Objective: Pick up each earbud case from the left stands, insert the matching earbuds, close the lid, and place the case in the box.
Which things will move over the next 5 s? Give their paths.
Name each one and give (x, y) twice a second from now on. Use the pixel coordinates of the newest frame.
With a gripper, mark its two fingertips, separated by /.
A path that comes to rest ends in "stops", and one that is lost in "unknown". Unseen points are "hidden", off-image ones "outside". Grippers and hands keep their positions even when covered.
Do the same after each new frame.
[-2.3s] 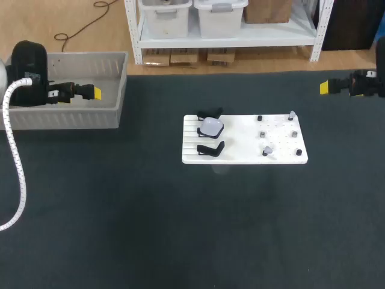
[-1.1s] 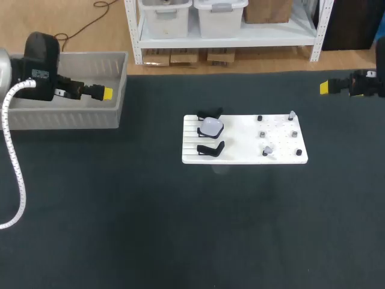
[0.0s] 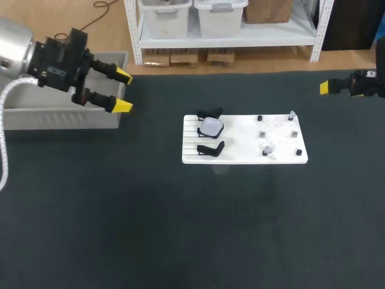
robot's left gripper: (129, 80)/(129, 106) (156, 94)/(152, 118) (174, 103)/(168, 126) (187, 110)/(181, 133) (193, 116)/(189, 135) (201, 119)/(199, 135) (205, 120)/(203, 134) (206, 120)/(204, 135) (207, 121)/(205, 135) stops

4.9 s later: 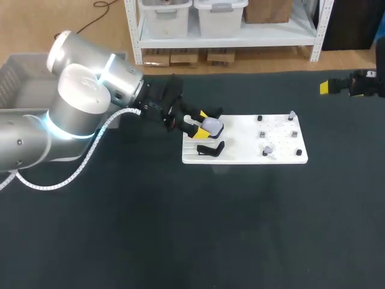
lavender earbud case: (211, 126) (211, 126) (209, 117) (204, 103) (200, 100) (197, 97) (196, 98) (199, 101) stops
robot's left gripper: (209, 123)/(208, 134) (210, 125)/(209, 134) (209, 121)/(209, 127) (203, 97)/(202, 104) (196, 94)/(195, 101) (195, 94)/(195, 101) (197, 99)/(196, 106) (201, 101)/(200, 108) stops
robot's right gripper: (322, 91)/(349, 93) (322, 91)/(350, 93) (322, 91)/(349, 93) (322, 91)/(349, 93) (322, 91)/(349, 93) (322, 91)/(350, 93) (304, 93)/(331, 91) (289, 105)/(315, 99) (273, 116)/(299, 108) (245, 118)/(274, 112) (218, 121)/(247, 115)

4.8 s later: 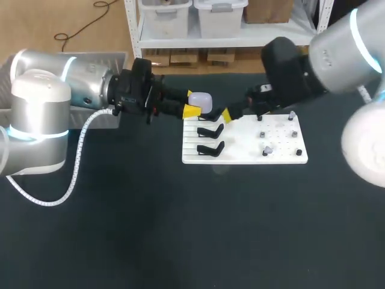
robot's right gripper: (226, 119)/(256, 114) (211, 117)/(240, 112) (203, 113)/(232, 109) (200, 110)/(229, 107) (201, 104)/(230, 101) (209, 85)/(238, 79) (243, 84)/(273, 73) (275, 101)/(305, 82) (283, 110)/(314, 92) (282, 110)/(313, 92) (288, 119)/(315, 100)

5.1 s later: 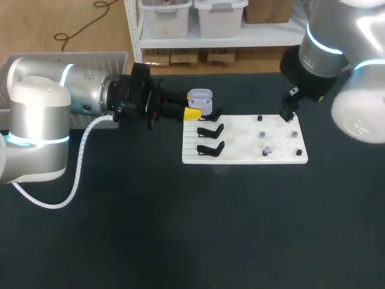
lavender earbud: (292, 115) (292, 115) (292, 115) (292, 115) (292, 115) (292, 115) (296, 109) (297, 100) (292, 93) (277, 91) (262, 89)
robot's right gripper: (288, 120)/(315, 101) (287, 120)/(314, 103) (291, 116)/(304, 109) (289, 117)/(299, 111) (290, 118)/(298, 113) (291, 117)/(297, 114) (293, 111)/(298, 108) (293, 99)/(300, 96) (288, 96)/(295, 93) (288, 95)/(295, 92) (262, 87)/(270, 85)

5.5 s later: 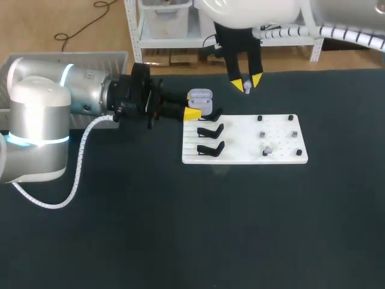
lavender earbud case: (200, 102) (200, 102) (200, 102) (202, 102) (205, 103) (211, 107) stops
lavender earbud: (247, 87) (245, 84) (233, 82) (225, 78) (218, 78) (217, 90) (216, 98) (215, 101) (215, 101) (216, 103) (217, 104)
robot's left gripper: (202, 105)/(200, 112) (202, 105)/(200, 112) (202, 105)/(200, 112) (202, 105)/(200, 112) (206, 105)/(205, 112) (213, 110)/(212, 117) stops
robot's right gripper: (245, 88)/(253, 86) (243, 86)/(251, 84) (231, 83)/(239, 83) (228, 77)/(236, 77) (216, 77)/(224, 78) (217, 92)/(225, 93) (215, 99)/(223, 100) (214, 99)/(222, 100) (215, 101)/(222, 101) (216, 101)/(224, 102) (216, 105)/(224, 105)

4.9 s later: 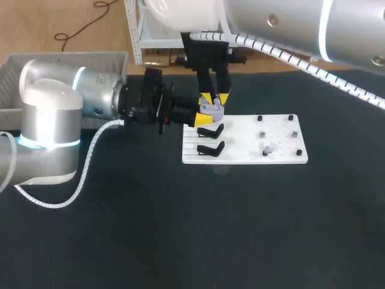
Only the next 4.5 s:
robot's right gripper: (217, 104)/(224, 104) (207, 102)/(229, 103) (214, 89)/(246, 93) (230, 98)/(277, 105) (241, 109)/(286, 124) (243, 108)/(285, 127) (244, 109)/(286, 129) (244, 109)/(286, 129) (253, 126)/(296, 138) (254, 141)/(295, 155)

